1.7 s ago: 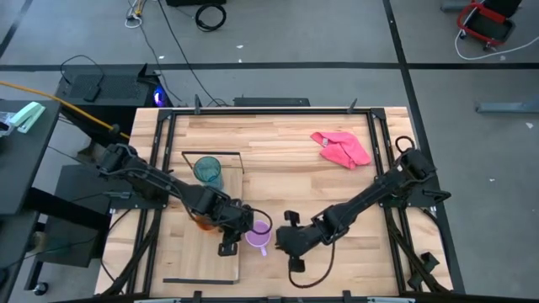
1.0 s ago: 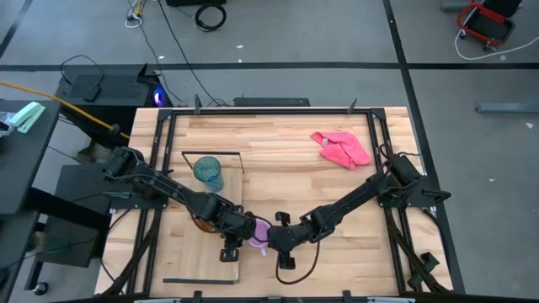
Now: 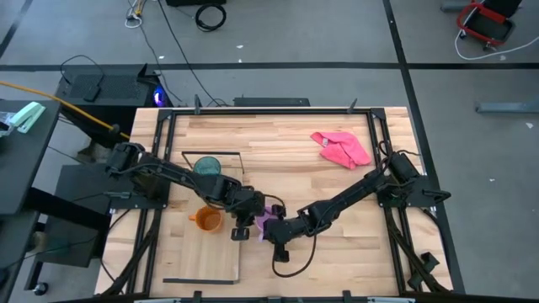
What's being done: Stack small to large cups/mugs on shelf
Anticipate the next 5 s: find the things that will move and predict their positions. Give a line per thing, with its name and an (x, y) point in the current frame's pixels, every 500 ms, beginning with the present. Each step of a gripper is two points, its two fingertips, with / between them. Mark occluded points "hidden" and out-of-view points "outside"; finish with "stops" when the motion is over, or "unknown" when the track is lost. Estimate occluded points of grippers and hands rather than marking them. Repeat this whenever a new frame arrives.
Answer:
purple mug: (267, 223) (270, 219) (272, 212) (273, 202) stops
robot's left gripper: (255, 220)/(254, 224) (258, 214)/(258, 217) (260, 215)/(259, 217) (259, 211)/(259, 214) (259, 208)/(259, 211) (254, 203)/(255, 206) (252, 192)/(254, 196) (252, 192)/(253, 196) (252, 186)/(253, 190) stops
robot's right gripper: (262, 237)/(262, 237) (261, 234)/(261, 234) (273, 235)/(273, 234) (279, 219)/(279, 218) (291, 219)/(291, 219) (295, 215)/(295, 215) (292, 199)/(293, 196) (289, 192)/(292, 185) (279, 189)/(281, 184) stops

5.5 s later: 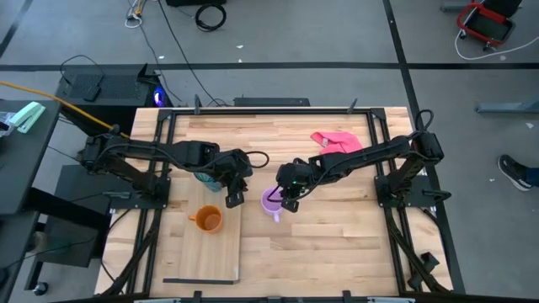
purple mug: (273, 202) (273, 202) (275, 203) (278, 206) (281, 208) (295, 226) (295, 224) (291, 218) stops
robot's left gripper: (247, 186)/(248, 190) (247, 181)/(248, 185) (247, 184)/(248, 187) (248, 185)/(248, 188) (248, 185)/(248, 188) (246, 193)/(246, 196) (247, 199)/(247, 201) stops
robot's right gripper: (280, 193)/(282, 188) (280, 194)/(282, 188) (279, 196)/(281, 191) (279, 197)/(281, 192) (281, 195)/(282, 195) (291, 207)/(291, 206) (288, 208)/(288, 207) (289, 207)/(289, 206) (287, 206)/(288, 205) (287, 204)/(287, 200) (291, 199)/(292, 194)

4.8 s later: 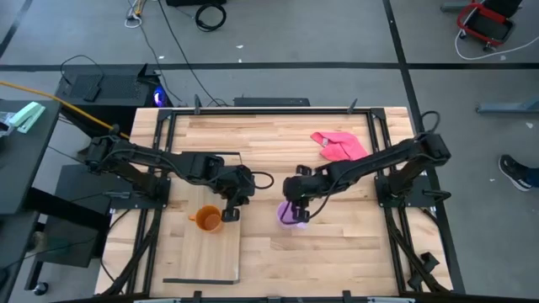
purple mug: (290, 215) (290, 215) (290, 215) (288, 215) (282, 208) (284, 206) (286, 203) stops
robot's left gripper: (249, 202)/(249, 204) (248, 204)/(248, 206) (255, 234)/(255, 235) (259, 238)/(259, 238) (265, 223)/(265, 224) (267, 215)/(267, 215) (274, 208)/(274, 209) (278, 205)/(278, 205) (277, 206)/(277, 207) (273, 208)/(273, 209) (274, 226)/(274, 227)
robot's right gripper: (288, 201)/(288, 196) (309, 211)/(310, 210) (314, 223)/(314, 223) (299, 228)/(299, 228) (288, 220)/(288, 220) (287, 220)/(287, 220) (285, 220)/(285, 220) (282, 213)/(282, 213) (282, 222)/(282, 222) (289, 203)/(289, 202) (290, 185)/(290, 183)

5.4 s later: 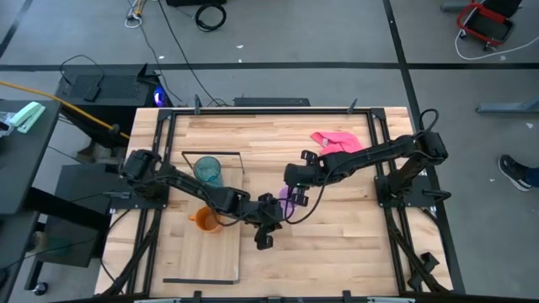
robot's left gripper: (282, 226)/(282, 227) (282, 215)/(282, 215) (279, 206)/(280, 207) (279, 202)/(280, 203) (283, 211)/(283, 211) (275, 185)/(276, 185) (276, 176)/(278, 181) (280, 180)/(281, 186) (282, 179)/(283, 185) (283, 183)/(284, 188) (285, 182)/(286, 187)
robot's right gripper: (293, 180)/(293, 179) (293, 179)/(293, 179) (294, 187)/(294, 187) (295, 193)/(295, 193) (294, 200)/(294, 199) (302, 209)/(302, 208) (305, 218)/(305, 217) (305, 218)/(305, 217) (304, 215)/(304, 214) stops

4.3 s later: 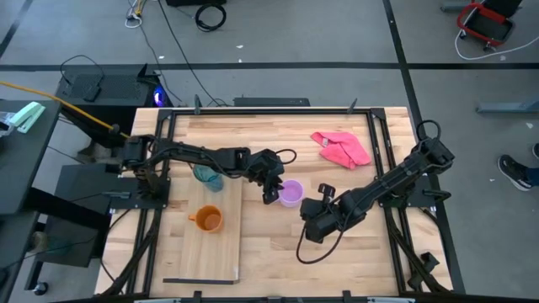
purple mug: (290, 194) (287, 196) (285, 196) (281, 198) (277, 202) (266, 220) (250, 239) (237, 248) (236, 245) (239, 243) (241, 241)
robot's left gripper: (282, 182)/(283, 188) (287, 182)/(288, 188) (280, 184)/(281, 189) (279, 185)/(280, 189) (281, 186)/(281, 187) (270, 211)/(270, 211) (251, 225)/(251, 225) (237, 236)/(237, 236) (233, 229)/(234, 229) (234, 229)/(234, 229) (236, 225)/(236, 225)

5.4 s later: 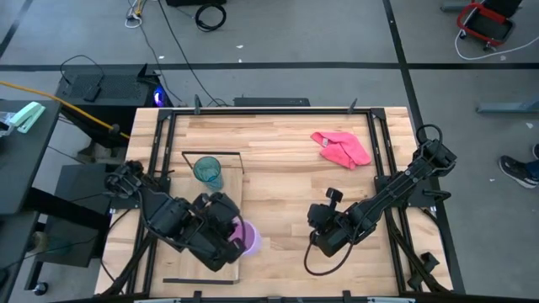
purple mug: (243, 239) (237, 245) (229, 248) (222, 250) (214, 252) (208, 255) (207, 257) stops
robot's left gripper: (236, 226)/(236, 226) (229, 234)/(229, 234) (219, 240)/(219, 240) (202, 243)/(202, 243) (202, 243)/(202, 243) (199, 246)/(199, 246) (200, 248)/(200, 248) (196, 254)/(196, 255) (195, 254)/(196, 255) (192, 253)/(196, 256) (195, 253)/(200, 256)
robot's right gripper: (310, 213)/(311, 212) (314, 220)/(314, 220) (317, 227)/(317, 226) stops

